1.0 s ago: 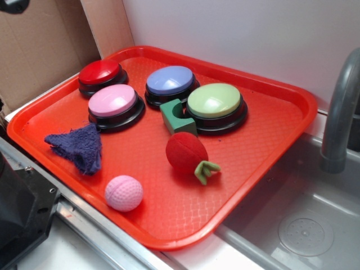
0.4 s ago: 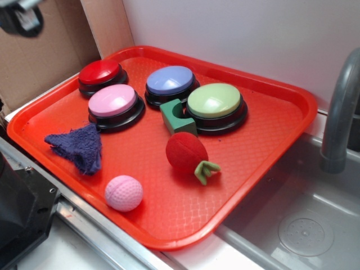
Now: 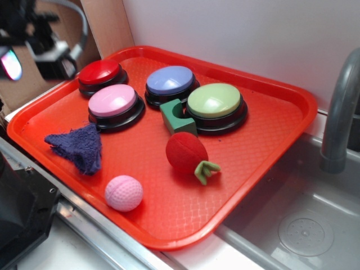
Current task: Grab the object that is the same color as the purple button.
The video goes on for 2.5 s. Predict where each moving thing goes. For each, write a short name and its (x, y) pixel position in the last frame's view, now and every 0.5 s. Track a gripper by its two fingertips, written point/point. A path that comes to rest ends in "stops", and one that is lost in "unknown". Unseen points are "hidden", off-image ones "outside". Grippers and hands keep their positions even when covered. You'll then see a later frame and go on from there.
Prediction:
dark purple cloth: (79, 147) (79, 148) (80, 149) (81, 152) (71, 153) (56, 128)
robot's right gripper: (18, 80)/(62, 79) (46, 138)/(90, 132) (62, 154)/(104, 149) (69, 156)/(107, 151) (70, 154)/(94, 151) (53, 118)/(77, 117)

